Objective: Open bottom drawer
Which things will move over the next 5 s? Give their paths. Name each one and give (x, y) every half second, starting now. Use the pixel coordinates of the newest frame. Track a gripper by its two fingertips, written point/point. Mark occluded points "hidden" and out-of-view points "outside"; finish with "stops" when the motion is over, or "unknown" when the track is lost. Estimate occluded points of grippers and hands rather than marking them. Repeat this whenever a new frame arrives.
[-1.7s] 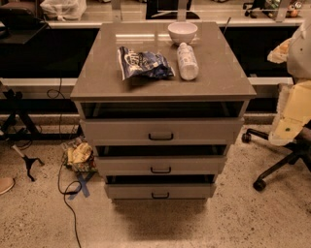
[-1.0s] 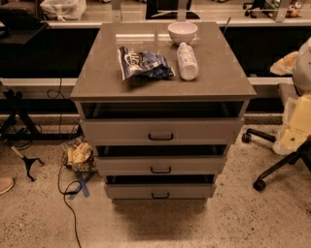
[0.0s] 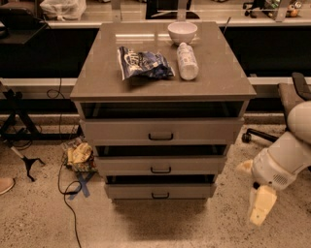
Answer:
robot gripper: (237, 168)/(254, 225) (236, 171)/(251, 227) (234, 175)/(249, 229) (225, 181)/(236, 228) (216, 182)/(225, 225) (210, 184)/(219, 224) (206, 185)/(216, 224) (201, 186)/(212, 224) (200, 186)/(211, 224) (193, 187)/(206, 225) (188, 186)/(201, 225)

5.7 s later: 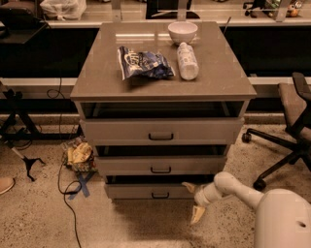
robot gripper: (182, 183)/(192, 223) (182, 183)/(192, 223) (184, 180)/(192, 219) (186, 176)/(193, 215) (187, 177)/(192, 211) (187, 179)/(190, 207) (187, 181)/(189, 199) (187, 186)/(188, 200) (187, 187)/(188, 200) stops

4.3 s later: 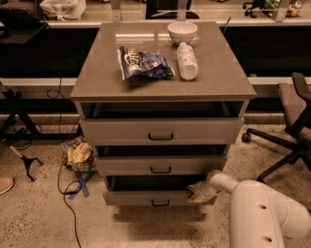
grey drawer with black handle: (160, 191) (160, 192) (160, 194) (160, 194) (160, 194) (160, 194) (160, 195) (160, 201) (160, 204) stops
robot gripper: (187, 187)/(188, 200) (187, 188)/(188, 202) (187, 186)/(192, 215) (189, 183)/(195, 220) (191, 184)/(196, 223) (193, 187)/(196, 223) (194, 193)/(195, 219) (195, 203)/(196, 219) (196, 208)/(196, 222) stops

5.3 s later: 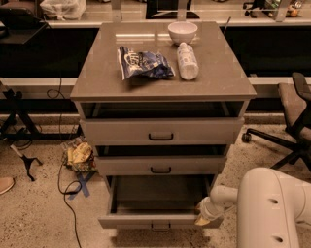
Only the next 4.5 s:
grey drawer with black handle: (160, 204) (160, 204) (160, 204) (160, 204) (160, 204) (160, 207) (160, 212) stops
robot gripper: (196, 208)/(196, 224) (197, 200)/(199, 234) (199, 201)/(203, 243) (200, 204)/(206, 246) (199, 209)/(203, 243) (199, 214)/(200, 238) (198, 223)/(200, 237) (198, 224)/(200, 239) (198, 224)/(200, 239) (197, 221)/(199, 242)

